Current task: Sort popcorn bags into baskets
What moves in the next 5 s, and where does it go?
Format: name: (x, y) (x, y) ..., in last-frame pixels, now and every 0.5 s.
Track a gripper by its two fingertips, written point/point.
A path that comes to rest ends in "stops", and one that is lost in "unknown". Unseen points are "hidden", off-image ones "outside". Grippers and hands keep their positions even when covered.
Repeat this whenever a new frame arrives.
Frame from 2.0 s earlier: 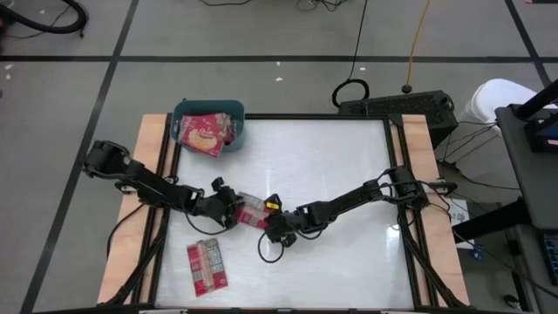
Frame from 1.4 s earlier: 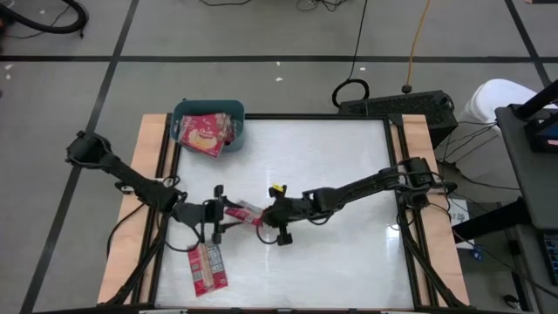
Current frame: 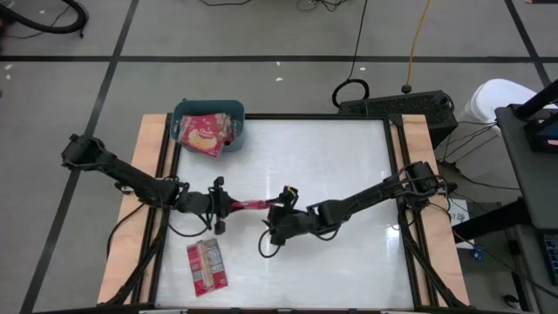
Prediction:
red popcorn bag: (250, 205) (251, 212) (251, 213) (254, 215) (254, 211) (230, 188) (205, 159) (202, 139) (207, 129) (214, 125) (210, 130)
robot's left gripper: (244, 205)/(244, 208) (245, 213)/(245, 216) (245, 211)/(245, 216) (241, 210)/(241, 220) (241, 214)/(241, 216) (210, 176)/(210, 178) (199, 170)/(199, 173) (198, 143)/(198, 144) (195, 121)/(196, 123) (199, 122)/(200, 124) (193, 123)/(194, 125)
robot's right gripper: (263, 218)/(268, 200) (260, 216)/(263, 208) (262, 211)/(262, 211) (266, 218)/(266, 218) (271, 218)/(272, 214) (278, 220)/(281, 210) (278, 223)/(280, 213) (278, 227)/(281, 217) (278, 229)/(281, 219) stops

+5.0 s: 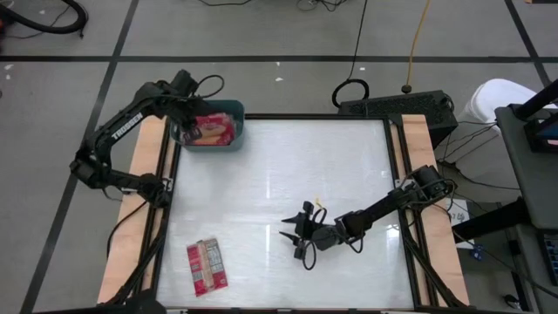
red popcorn bag: (210, 130) (209, 150) (208, 182) (211, 183) (224, 189) (242, 197) (243, 196) (244, 196) (249, 194) (259, 191) (263, 192)
robot's left gripper: (193, 123)/(194, 125) (190, 114)/(195, 123) (202, 131)/(207, 137) (198, 178)/(204, 182) (226, 185)/(231, 190) (234, 185)/(237, 189) (232, 190)/(235, 194) (235, 189)/(237, 193) (233, 181)/(235, 186) (236, 184)/(236, 196) (244, 188)/(243, 204)
robot's right gripper: (279, 232)/(281, 222) (279, 232)/(281, 221) (279, 231)/(281, 221) (279, 231)/(281, 221) (272, 225)/(275, 215) (269, 195)/(273, 189) (254, 184)/(259, 179) (248, 189)/(252, 184) (254, 184)/(254, 184) (268, 186)/(268, 185) (275, 188)/(276, 187)

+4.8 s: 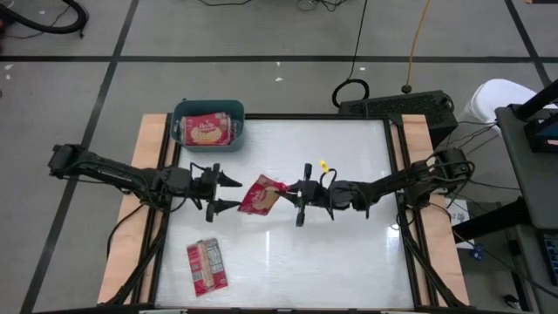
red popcorn bag: (262, 195) (265, 186) (264, 181) (264, 179) (255, 163) (223, 124) (219, 125) (217, 123) (216, 124) (216, 128) (217, 129)
robot's left gripper: (242, 186)/(241, 204) (243, 189)/(242, 202) (244, 182)/(245, 194) (250, 181)/(251, 189) (238, 166)/(238, 169) (207, 128)/(208, 130) (210, 120)/(211, 122) (208, 118)/(209, 120) (205, 118)/(207, 122) (199, 106)/(204, 115) (210, 131)/(214, 138)
robot's right gripper: (275, 188)/(275, 188) (277, 183)/(277, 182) (278, 178)/(278, 178) (278, 176)/(278, 175) (278, 179)/(281, 173) (283, 186)/(286, 178) (286, 199)/(288, 190) (286, 201)/(288, 192) (286, 201)/(288, 192) (286, 201)/(288, 192) (287, 206)/(289, 198)

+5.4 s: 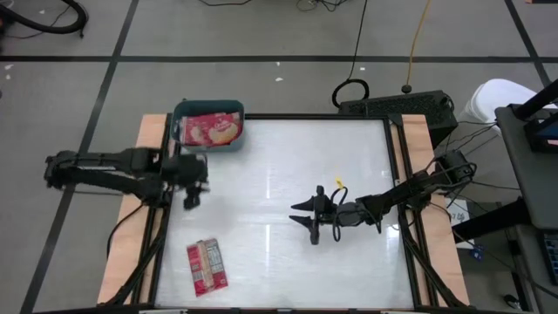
red popcorn bag: (208, 267) (208, 267) (213, 264) (237, 249) (250, 236) (251, 236) (252, 236) (252, 234) (252, 229) (254, 225) (254, 220)
robot's left gripper: (210, 181)/(211, 188) (206, 247)/(205, 248) (212, 260)/(212, 260) (250, 229)/(250, 229) (243, 226)/(243, 227) (240, 222)/(240, 223) (242, 219)/(242, 219) (244, 219)/(244, 219) (248, 218)/(248, 220) (241, 220)/(239, 234) (244, 214)/(244, 233)
robot's right gripper: (289, 216)/(291, 207) (295, 222)/(297, 214) (295, 222)/(297, 214) (295, 219)/(298, 211) (292, 231)/(294, 223) (269, 255)/(268, 244) (268, 260)/(265, 243) (263, 245)/(262, 236) (262, 241)/(262, 241) (262, 234)/(262, 234) (263, 224)/(263, 224)

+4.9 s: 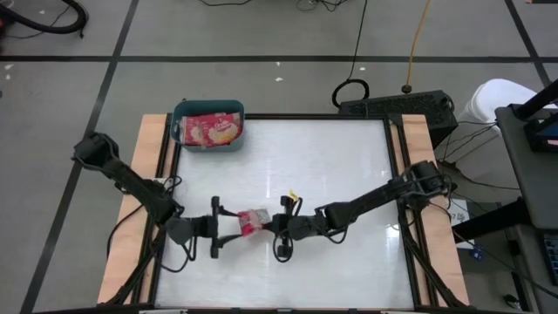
red popcorn bag: (255, 222) (255, 215) (253, 213) (249, 213) (244, 209) (242, 202) (242, 204) (245, 203) (262, 200) (264, 194) (261, 186)
robot's left gripper: (244, 217)/(243, 236) (242, 214)/(242, 233) (246, 204)/(247, 215) (248, 215)/(248, 217) (241, 207)/(241, 208) (240, 204)/(240, 205) (240, 204)/(240, 205) (241, 203)/(241, 205) (236, 184)/(241, 202) (235, 190)/(239, 206) (235, 178)/(239, 194)
robot's right gripper: (262, 226)/(262, 226) (262, 219)/(262, 219) (260, 217)/(260, 217) (264, 212)/(265, 209) (258, 208)/(263, 193) (251, 211)/(252, 197) (249, 205)/(250, 192) (249, 205)/(249, 204) (264, 197)/(264, 196) (271, 196)/(271, 195) (273, 184)/(273, 183)

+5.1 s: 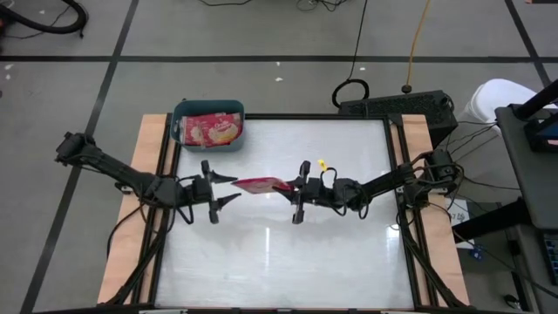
red popcorn bag: (261, 185) (252, 170) (243, 156) (235, 146) (227, 138) (220, 131) (217, 129) stops
robot's left gripper: (238, 179)/(241, 194) (244, 185)/(244, 187) (231, 171)/(231, 172) (201, 122)/(202, 123) (205, 116)/(206, 117) (207, 121)/(208, 122) (206, 121)/(210, 124) (205, 113)/(211, 118) (204, 147)/(205, 151) (214, 172)/(214, 172) (221, 181)/(221, 181)
robot's right gripper: (273, 184)/(273, 184) (273, 185)/(274, 184) (275, 180)/(278, 173) (276, 187)/(280, 178) (277, 201)/(280, 191) (277, 205)/(280, 196) (277, 205)/(280, 196) (277, 205)/(280, 196) (276, 207)/(277, 204) (282, 204)/(283, 204) (311, 195)/(311, 195)

